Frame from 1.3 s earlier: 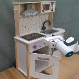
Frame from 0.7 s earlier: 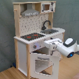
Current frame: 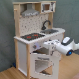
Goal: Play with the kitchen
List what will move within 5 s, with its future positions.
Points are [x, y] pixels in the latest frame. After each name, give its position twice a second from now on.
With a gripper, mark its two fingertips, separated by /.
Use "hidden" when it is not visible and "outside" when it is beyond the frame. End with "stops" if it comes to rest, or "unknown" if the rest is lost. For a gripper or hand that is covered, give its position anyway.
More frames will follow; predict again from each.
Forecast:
gripper: [43, 42]/[49, 40] [42, 42]/[47, 41] [40, 45]/[45, 43] [37, 46]/[42, 44] [35, 47]/[40, 45] [35, 47]/[37, 46] [36, 47]/[36, 47] stops

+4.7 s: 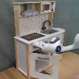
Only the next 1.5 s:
gripper: [36, 47]/[36, 47] [36, 47]/[36, 47] [34, 44]/[38, 49] [35, 45]/[39, 49]

